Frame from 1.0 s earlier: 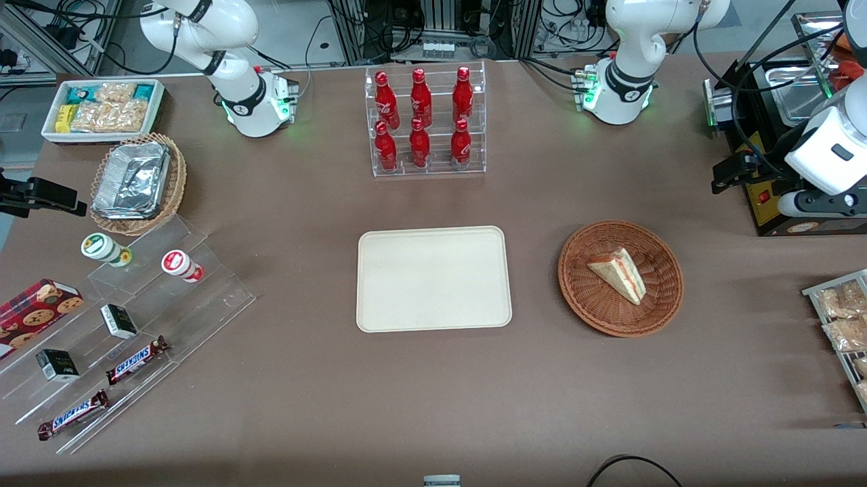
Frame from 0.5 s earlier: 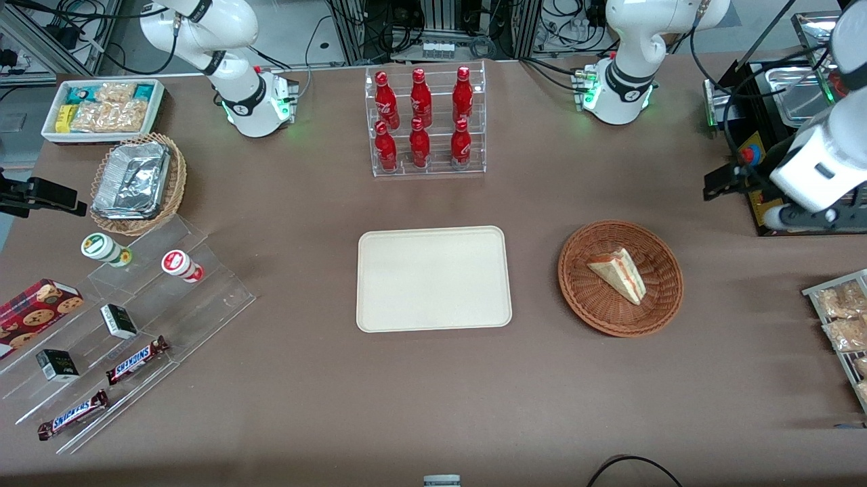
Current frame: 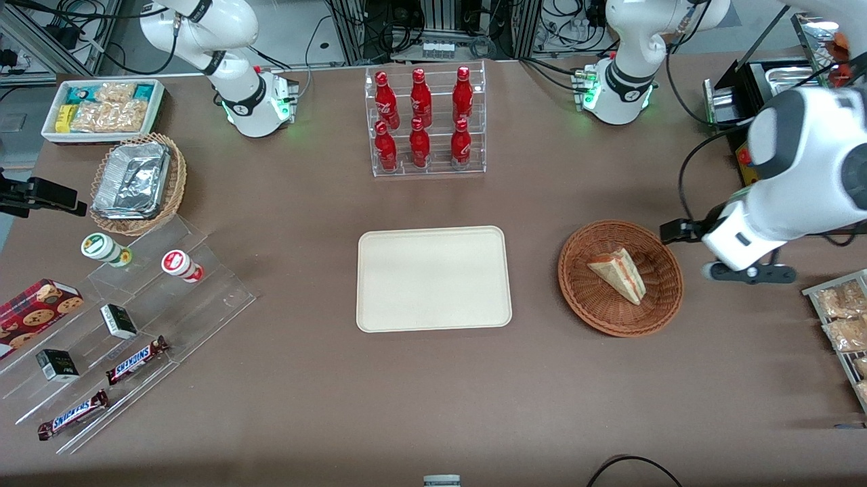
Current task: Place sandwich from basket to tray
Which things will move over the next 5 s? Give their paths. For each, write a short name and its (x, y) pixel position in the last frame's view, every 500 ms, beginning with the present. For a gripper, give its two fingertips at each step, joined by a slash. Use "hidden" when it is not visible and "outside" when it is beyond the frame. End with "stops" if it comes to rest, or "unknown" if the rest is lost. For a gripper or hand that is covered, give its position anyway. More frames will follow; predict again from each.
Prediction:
triangular sandwich: (619, 275) (619, 275) (619, 275) (619, 275) (619, 275) (620, 275) (621, 276) (604, 272) (521, 275) (466, 271) (440, 271)
gripper: (664, 240)/(711, 242) (633, 257)/(674, 257) (620, 263)/(655, 248) (621, 271)/(641, 245) (614, 271)/(633, 245) (607, 274)/(622, 251) (613, 265)/(619, 256) (600, 257)/(606, 254) (518, 253)/(524, 252) (450, 250)/(456, 249) (429, 250)/(435, 249)

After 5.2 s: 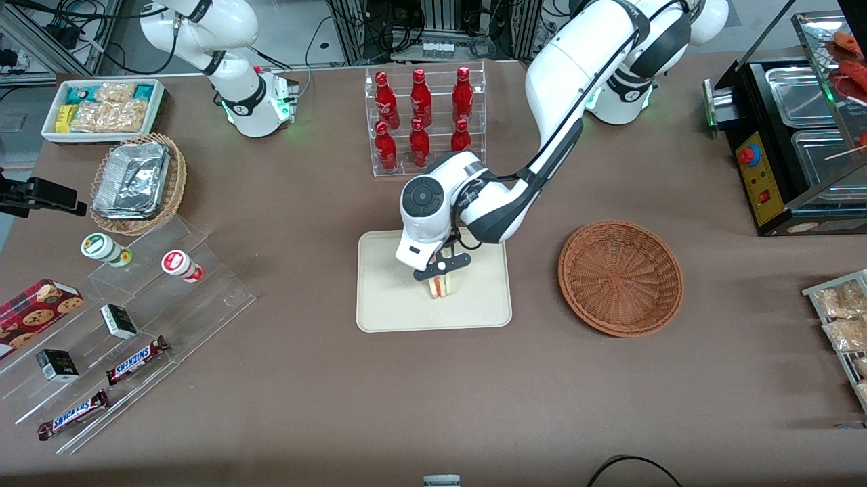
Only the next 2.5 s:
gripper: (431, 253)/(437, 251) (426, 260)/(442, 254) (416, 259)/(455, 247) (495, 270)/(540, 263) (592, 272)/(640, 270) (648, 241)/(699, 244)

